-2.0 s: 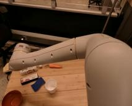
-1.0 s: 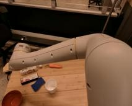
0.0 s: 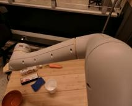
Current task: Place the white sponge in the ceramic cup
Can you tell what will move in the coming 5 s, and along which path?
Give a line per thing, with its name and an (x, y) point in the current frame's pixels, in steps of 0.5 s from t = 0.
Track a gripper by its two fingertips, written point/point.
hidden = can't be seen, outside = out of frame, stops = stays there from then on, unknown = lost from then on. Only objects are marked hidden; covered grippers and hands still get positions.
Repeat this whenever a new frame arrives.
blue and white sponge: (38, 84) (38, 84) (38, 84) (38, 84) (38, 84) (38, 84) (38, 84) (38, 84) (38, 84) (35, 84) (34, 84)
robot's right gripper: (24, 69)/(3, 73) (32, 75)/(13, 76) (34, 81)/(17, 80) (38, 82)/(23, 79) (41, 88)/(26, 84) (41, 89)/(27, 84) (37, 87)/(31, 85) (35, 87)/(32, 86) (38, 87)/(27, 85) (39, 88)/(26, 84) (39, 88)/(26, 84)

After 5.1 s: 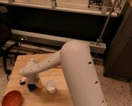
blue and white sponge: (34, 84) (34, 84) (34, 84) (34, 85) (37, 85) (37, 85) (36, 84) (33, 82) (29, 76) (31, 72) (40, 72)
robot's right gripper: (39, 88)/(25, 84) (39, 88)/(25, 83) (40, 88)/(27, 83) (41, 90)/(29, 85) (37, 88)/(31, 86) (37, 88)/(31, 85) (36, 86)/(29, 84) (31, 84)/(29, 84) (25, 78)/(24, 78) (28, 72)/(27, 71) (38, 72)/(37, 72)

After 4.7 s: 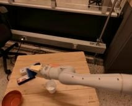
blue and white sponge: (34, 70) (45, 73) (58, 74) (74, 68) (67, 71) (52, 72) (45, 73) (43, 74) (42, 77) (42, 79) (46, 80)
robot's right gripper: (32, 71)/(32, 70) (41, 74)/(41, 74) (55, 76)/(54, 75) (71, 70)/(70, 70) (66, 73)/(65, 73) (48, 74)/(47, 74) (41, 74)/(40, 74) (42, 76)/(41, 75) (40, 78)/(39, 78) (39, 80)/(39, 79) (45, 81)/(44, 81)

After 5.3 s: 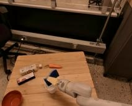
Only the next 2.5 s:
robot's right gripper: (50, 79)/(49, 78) (46, 79)/(46, 79) (47, 80)/(46, 80) stops

